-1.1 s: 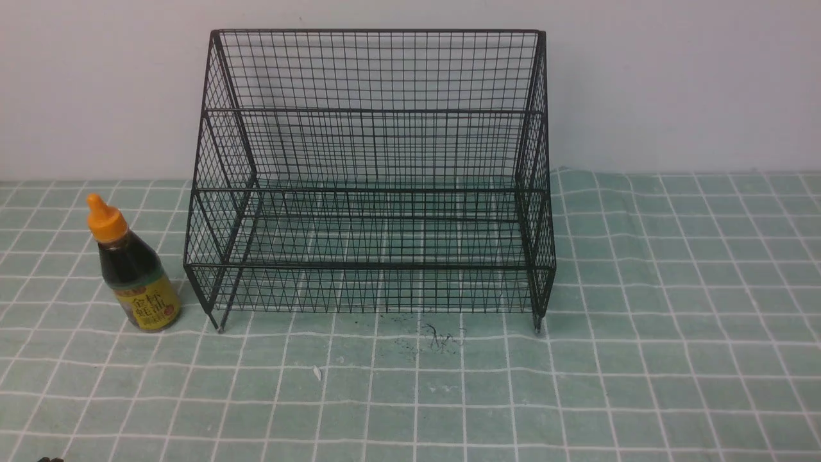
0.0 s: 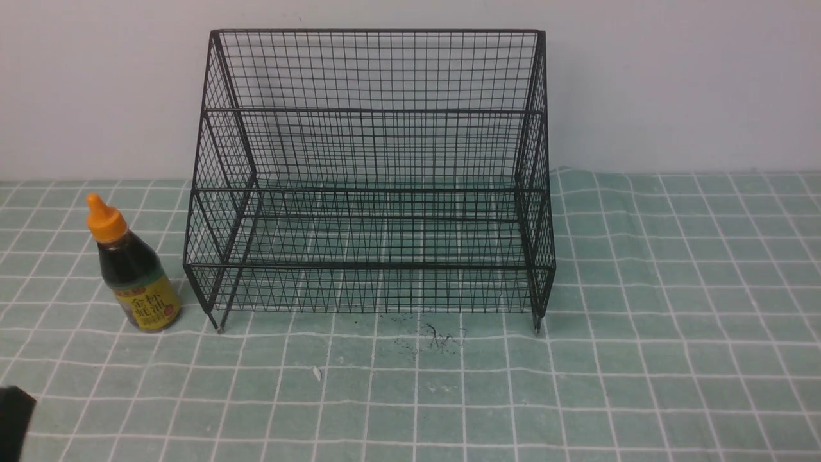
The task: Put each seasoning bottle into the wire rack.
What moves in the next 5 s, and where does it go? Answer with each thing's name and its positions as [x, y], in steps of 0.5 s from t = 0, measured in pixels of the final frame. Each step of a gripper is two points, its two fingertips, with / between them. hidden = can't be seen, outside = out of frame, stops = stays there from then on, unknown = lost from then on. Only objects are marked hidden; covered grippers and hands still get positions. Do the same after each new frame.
dark sauce bottle with orange cap: [135, 271] [135, 271] [135, 271] [135, 271] [131, 271] [126, 256] [164, 187] [217, 202] [255, 230] [260, 237] [260, 236]
robot's left gripper: [12, 407]/[12, 407] outside [23, 284]/[23, 284] [41, 189]/[66, 191] [78, 227]/[137, 233] [71, 215]/[105, 219] [92, 118]/[131, 125] [210, 135]/[243, 142] [237, 201]/[266, 207] [208, 172]/[252, 181] outside

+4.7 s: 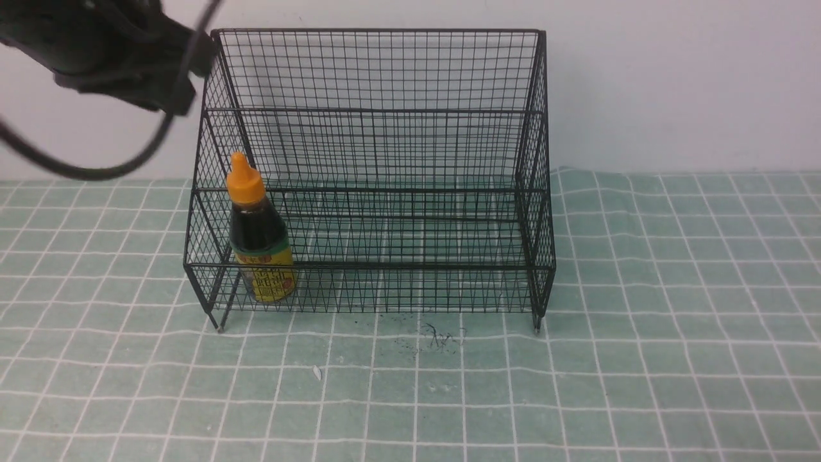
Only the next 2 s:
robot's left gripper: [166, 94]/[184, 97] outside outside outside outside

